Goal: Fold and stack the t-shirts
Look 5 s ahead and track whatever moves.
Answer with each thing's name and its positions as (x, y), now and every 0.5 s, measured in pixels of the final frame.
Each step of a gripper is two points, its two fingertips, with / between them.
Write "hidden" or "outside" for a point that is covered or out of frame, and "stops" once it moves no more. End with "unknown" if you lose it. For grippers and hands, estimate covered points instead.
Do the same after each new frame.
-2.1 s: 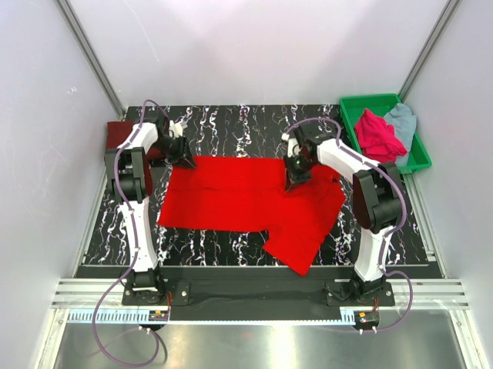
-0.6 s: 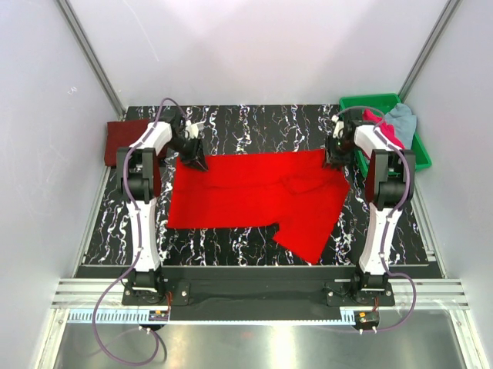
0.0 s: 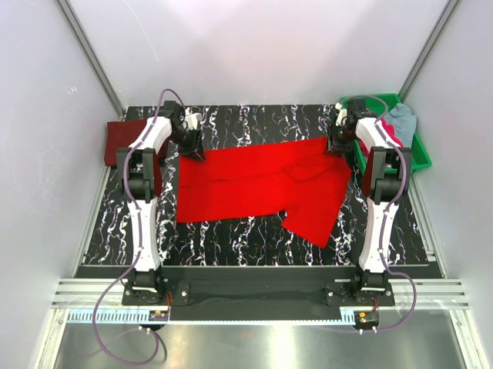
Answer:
left gripper: (205, 160)/(200, 161) (203, 174)/(193, 173) (201, 175)/(192, 174) (200, 176)/(192, 176) (200, 177)/(193, 177) (200, 178)/(193, 177) (200, 178)/(193, 177) (200, 178)/(193, 178) (200, 180)/(193, 180) stops
right gripper: (325, 152)/(334, 154) (323, 156)/(330, 158) (309, 166)/(316, 168) (297, 174)/(305, 177) (294, 178)/(301, 181) (296, 180)/(302, 180) (290, 175)/(295, 174) (286, 188)/(292, 185) (305, 170)/(314, 170) (324, 153)/(334, 155) (330, 154)/(339, 157)

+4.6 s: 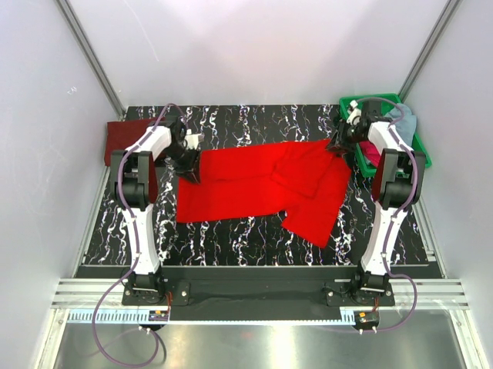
right gripper: (327, 149)/(336, 153) (332, 156)/(340, 158) (330, 159)/(339, 161) (331, 157)/(339, 159) (332, 155)/(340, 156) (333, 154)/(340, 155) (334, 153)/(341, 154) stops

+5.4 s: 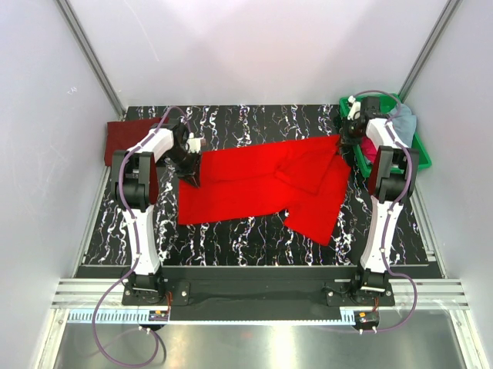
bright red t-shirt: (270, 184) (270, 184) (270, 184) (269, 183) (267, 180) (265, 174) stops
left gripper: (200, 186)/(195, 186) (198, 186)/(193, 186) (203, 187)/(198, 187) (206, 184)/(201, 184) (207, 175)/(203, 175) (208, 164)/(203, 164) (203, 161)/(194, 159) (208, 175)/(198, 173) (212, 184)/(201, 181) stops
right gripper: (338, 145)/(342, 148) (340, 141)/(344, 144) (317, 152)/(327, 152) (302, 161)/(316, 160) (301, 165)/(314, 163) (301, 165)/(314, 163) (310, 162)/(321, 162) (311, 181)/(321, 183) (308, 189)/(318, 191) stops

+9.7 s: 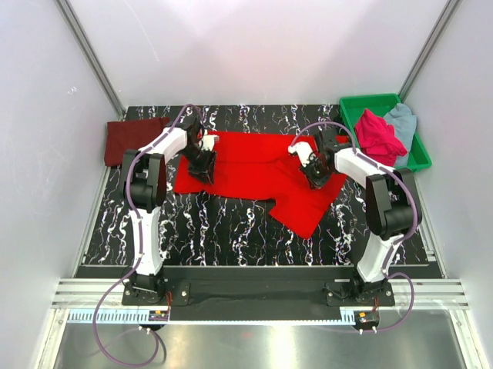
left gripper: (213, 184)/(204, 182) (213, 184)/(205, 182) (214, 184)/(206, 183) (215, 184)/(206, 183) (216, 184)/(209, 184) (211, 163)/(204, 161) (203, 164)/(195, 162) (200, 165)/(192, 163) (193, 153)/(181, 152) (188, 165)/(172, 165) (188, 182)/(171, 184)
right gripper: (311, 188)/(318, 189) (314, 190)/(321, 191) (317, 194)/(325, 196) (320, 200)/(329, 202) (317, 204)/(327, 206) (324, 173)/(337, 173) (319, 164)/(333, 163) (317, 151)/(331, 151) (319, 146)/(331, 148) (316, 190)/(329, 194) (313, 228)/(327, 232)

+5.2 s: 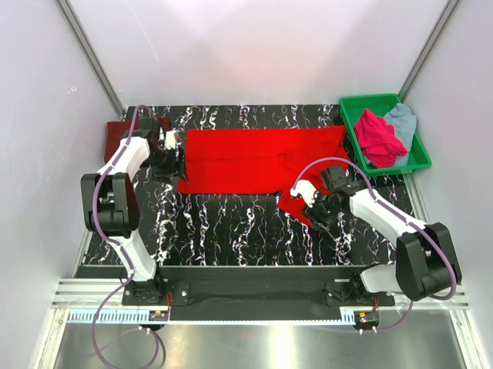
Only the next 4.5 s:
left gripper: (188, 181)/(170, 183) (187, 180)/(170, 182) (185, 181)/(169, 182) (182, 183)/(171, 185) (180, 185)/(176, 187) (180, 185)/(176, 186) (181, 184)/(176, 186) (181, 188)/(176, 190) (180, 188)/(176, 189) (179, 182)/(176, 183)
right gripper: (313, 227)/(327, 231) (315, 225)/(325, 228) (317, 218)/(325, 220) (320, 207)/(326, 209) (321, 206)/(326, 209) (323, 203)/(328, 205) (327, 194)/(331, 198) (327, 194)/(332, 197) (328, 193)/(333, 196) (331, 188)/(336, 191)

